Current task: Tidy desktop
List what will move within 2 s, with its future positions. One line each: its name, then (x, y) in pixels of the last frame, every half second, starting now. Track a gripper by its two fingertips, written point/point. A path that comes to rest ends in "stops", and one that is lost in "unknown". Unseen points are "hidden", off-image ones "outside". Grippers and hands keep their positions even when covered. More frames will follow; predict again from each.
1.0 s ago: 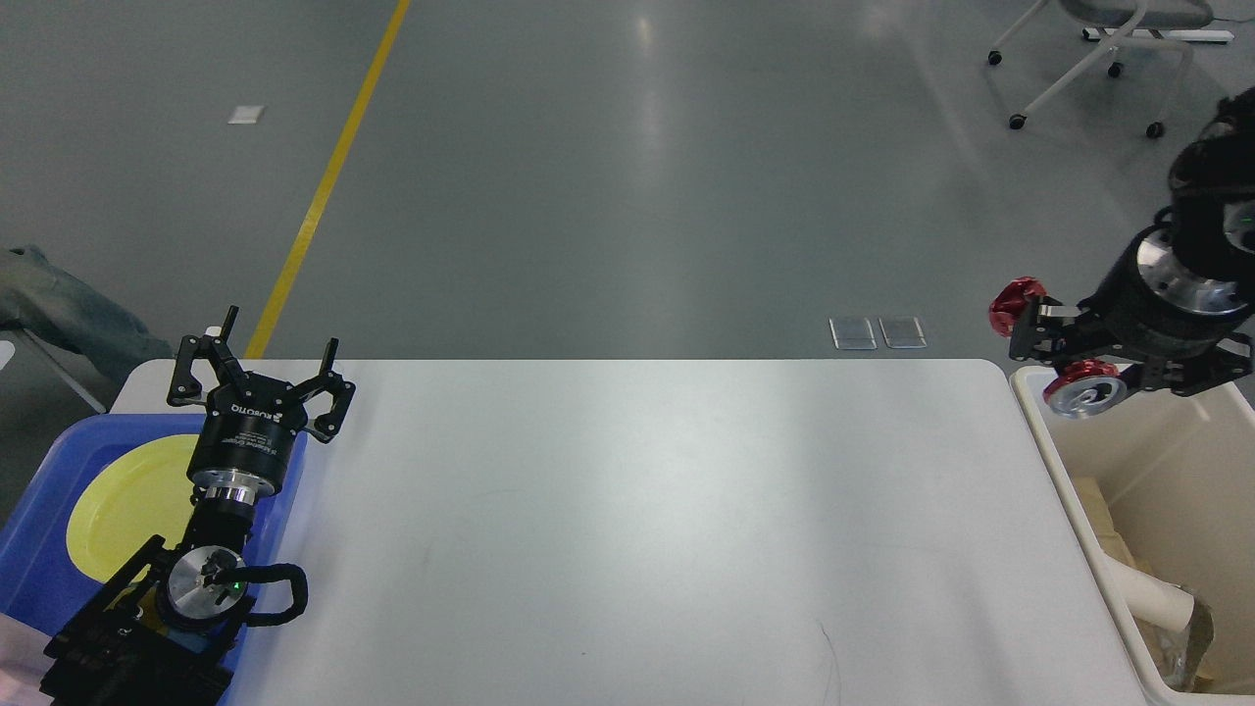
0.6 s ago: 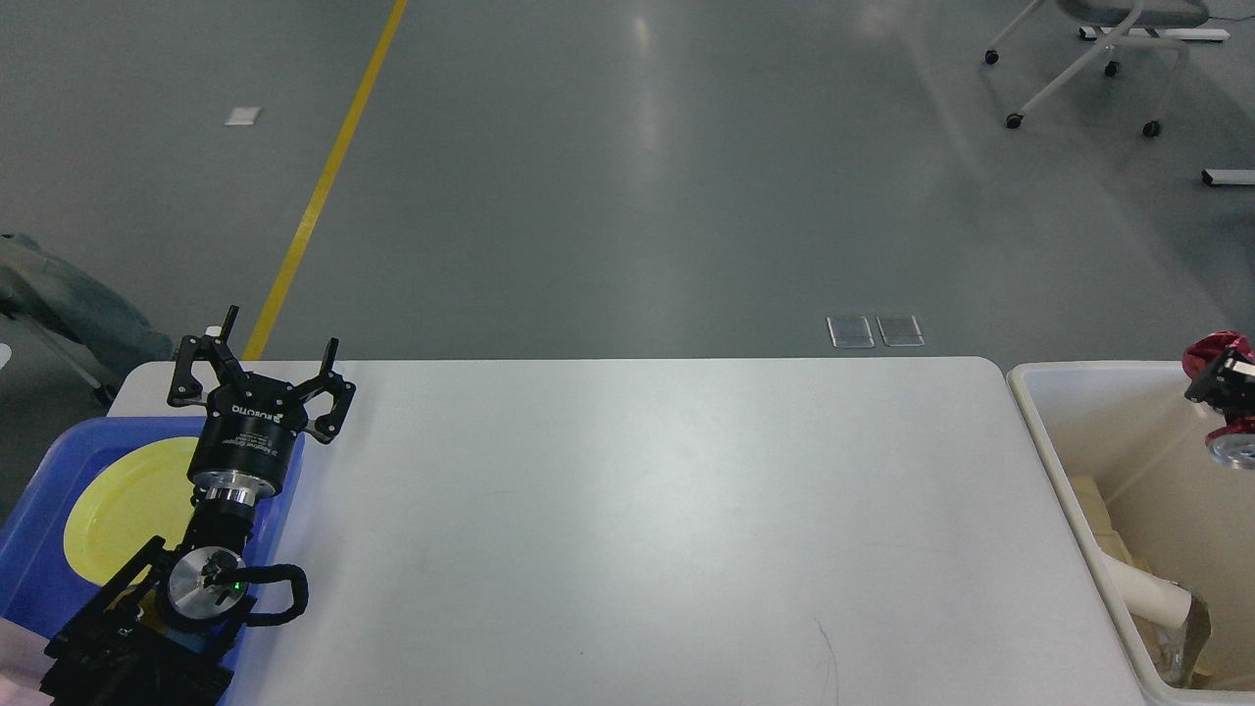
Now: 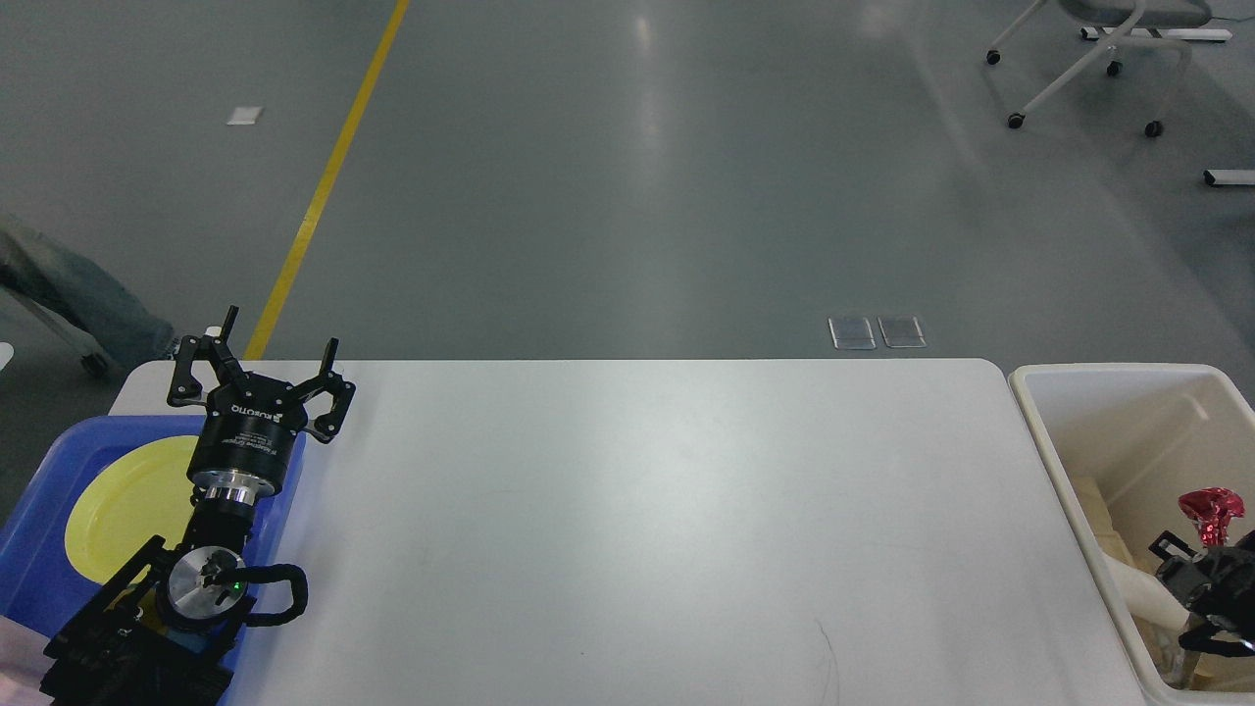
robot's right gripper: (1225, 581)/(1225, 581) (1175, 570)/outside (1193, 551)/outside (1221, 415)/(1226, 495) (1153, 282)/(1101, 352)

